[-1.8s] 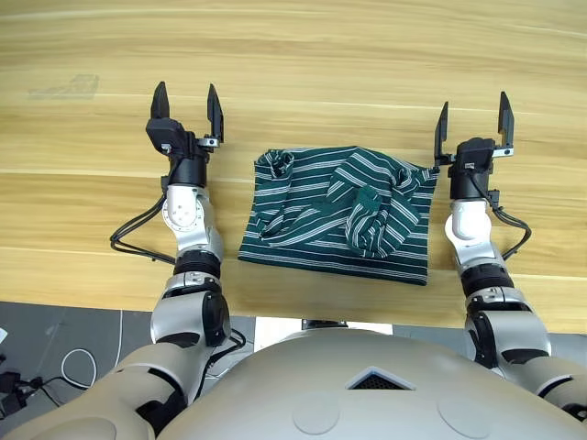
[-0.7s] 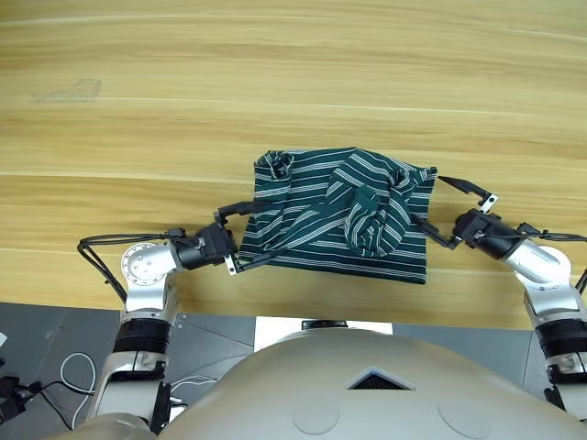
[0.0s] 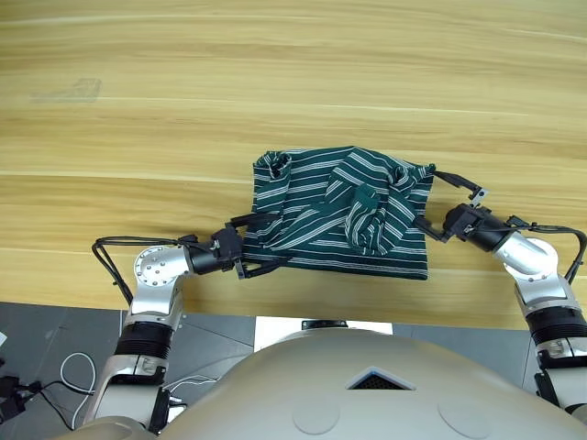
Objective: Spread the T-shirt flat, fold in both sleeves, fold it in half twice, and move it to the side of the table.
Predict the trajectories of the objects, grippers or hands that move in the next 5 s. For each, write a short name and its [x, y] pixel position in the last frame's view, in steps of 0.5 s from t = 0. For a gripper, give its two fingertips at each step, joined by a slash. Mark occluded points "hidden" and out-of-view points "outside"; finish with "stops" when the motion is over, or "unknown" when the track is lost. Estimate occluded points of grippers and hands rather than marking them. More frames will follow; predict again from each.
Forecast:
left gripper: [281, 216]/[292, 258] [283, 225]/[289, 245] [286, 220]/[290, 233] [288, 215]/[290, 222] [290, 213]/[291, 215] [290, 212]/[291, 215] [297, 210]/[298, 213] [303, 208]/[304, 211] [308, 207]/[309, 210] [310, 206]/[311, 209] [305, 204]/[306, 208]
right gripper: [407, 213]/[430, 170] [406, 214]/[428, 170] [387, 237]/[408, 191] [368, 259]/[387, 212] [348, 279]/[366, 234] [332, 290]/[351, 251] [333, 264]/[358, 232] [335, 241]/[364, 217] [347, 233]/[370, 218] [363, 224]/[379, 216] [385, 217]/[398, 208]

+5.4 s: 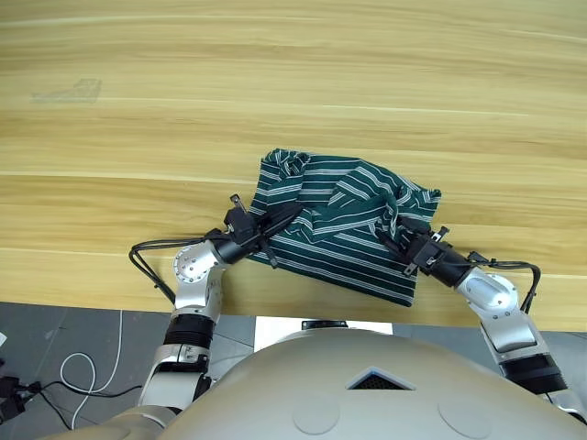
green striped T-shirt: [341, 223] [341, 223] [341, 224] [341, 224] [341, 224] [341, 222] [340, 221] [340, 220] [330, 207] [337, 223] [360, 14]
left gripper: [302, 204]/[303, 208] [301, 207]/[302, 210] [300, 208]/[301, 211] [300, 208]/[301, 212] [300, 208]/[301, 212] [302, 209]/[303, 212] [300, 207]/[301, 211] [290, 203]/[292, 206] [249, 126]/[253, 131] [289, 181]/[292, 186] outside
right gripper: [375, 230]/[399, 218] [368, 244]/[386, 223] [369, 259]/[384, 235] [371, 275]/[384, 249] [364, 274]/[375, 253] [364, 263]/[372, 248] [377, 239]/[384, 228] [413, 194]/[418, 186] [411, 191]/[415, 185] [414, 174]/[418, 168] outside

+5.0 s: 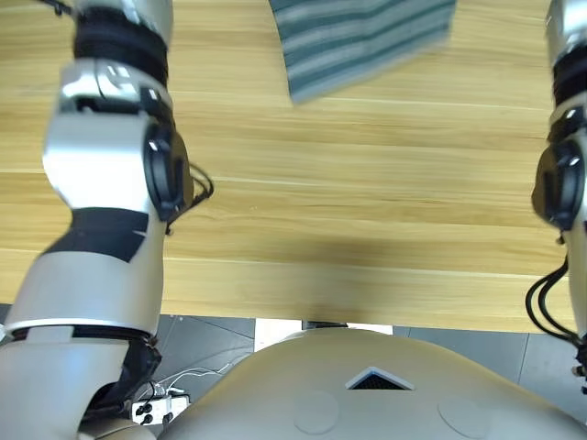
green striped T-shirt: [360, 14] [352, 130] [354, 157] [354, 163] stops
left gripper: outside [286, 211]/[288, 214] [277, 234]/[279, 239] [257, 195]/[271, 208] [235, 139]/[265, 164] [251, 129]/[279, 157] [276, 129]/[299, 159] [301, 130]/[319, 162] [295, 139]/[313, 176] [280, 149]/[300, 193] [294, 170]/[315, 203]
right gripper: outside [404, 207]/[406, 203] [409, 239]/[412, 234] [409, 220]/[418, 205] [407, 187]/[424, 162] [400, 202]/[416, 173] [392, 228]/[404, 198] [383, 255]/[391, 223] [364, 229]/[374, 197] [341, 190]/[355, 158] [352, 166]/[372, 134]

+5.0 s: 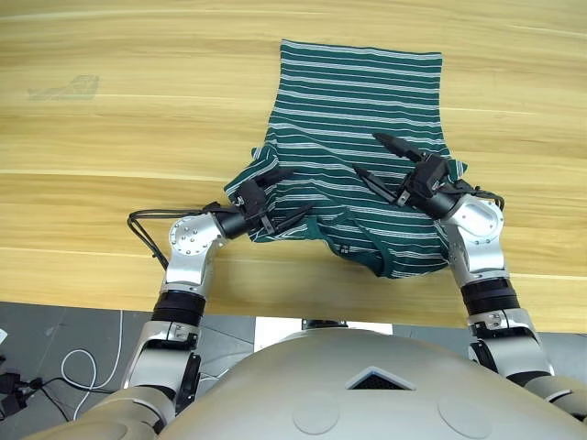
left gripper: [294, 170]/[315, 203] [278, 196]/[296, 234] [208, 117]/[247, 149] [208, 139]/[227, 170] [203, 155]/[224, 185] [204, 158]/[222, 189] [223, 152]/[234, 186] [234, 157]/[241, 181] [238, 163]/[240, 170] [232, 175]/[234, 181] [236, 171]/[238, 177]
right gripper: [352, 166]/[372, 134] [383, 133]/[409, 104] [468, 77]/[511, 57] [536, 66]/[585, 49] [526, 74]/[577, 56] [513, 82]/[563, 64] [502, 82]/[550, 63] [497, 80]/[545, 61] [493, 82]/[540, 63] [492, 84]/[538, 66] [489, 84]/[535, 66]

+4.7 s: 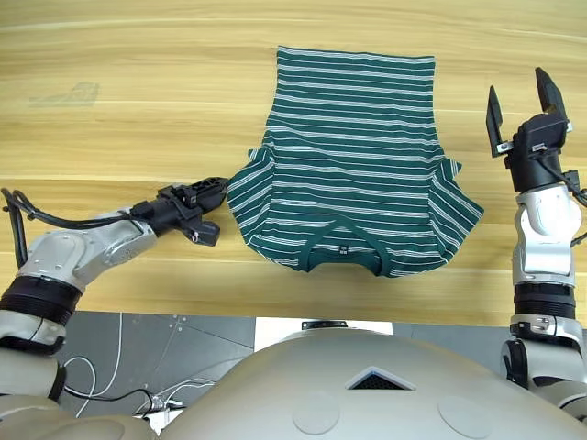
left gripper: [229, 180]/[231, 185] [241, 166]/[242, 172] [241, 179]/[243, 183] [235, 173]/[237, 178] [267, 176]/[271, 185] [294, 184]/[300, 197] [295, 209]/[308, 225] [241, 147]/[263, 162] [196, 100]/[224, 113] [190, 108]/[218, 120] [191, 117]/[218, 128]
right gripper: [492, 85]/[537, 67] [487, 83]/[533, 65] [489, 84]/[535, 67] [490, 85]/[535, 70] [484, 87]/[527, 71] [484, 100]/[525, 82] [508, 157]/[547, 134] [478, 205]/[500, 176] [460, 228]/[468, 195] [466, 214]/[473, 188] [456, 201]/[460, 189]

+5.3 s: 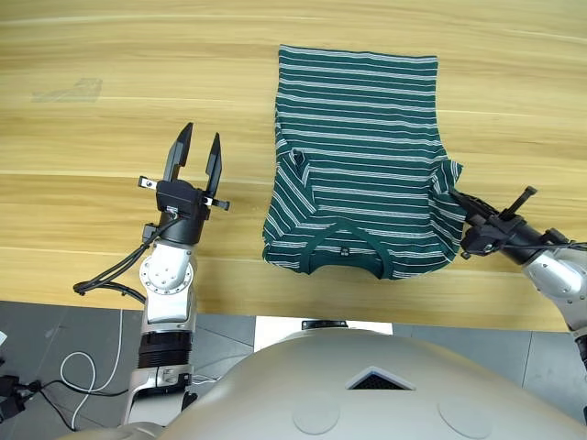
green striped T-shirt: [360, 165] [353, 163] [352, 163] [356, 165] [361, 166] [363, 168] [365, 167] [363, 167] [368, 166] stops
left gripper: [192, 122]/[217, 132] [206, 134]/[230, 142] [224, 147]/[245, 157] [221, 152]/[239, 164] [220, 157]/[235, 172] [253, 170]/[263, 186] [254, 177]/[266, 193] [249, 183]/[262, 197] [258, 186]/[271, 199] [273, 168]/[288, 185] [283, 139]/[303, 160]
right gripper: [449, 192]/[452, 190] [404, 203]/[407, 200] [399, 214]/[400, 200] [420, 205]/[430, 183] [437, 191]/[458, 164] [427, 179]/[454, 152] [449, 158]/[482, 139] [433, 155]/[462, 135] [455, 150]/[484, 127] [457, 158]/[488, 136] [430, 182]/[457, 160]

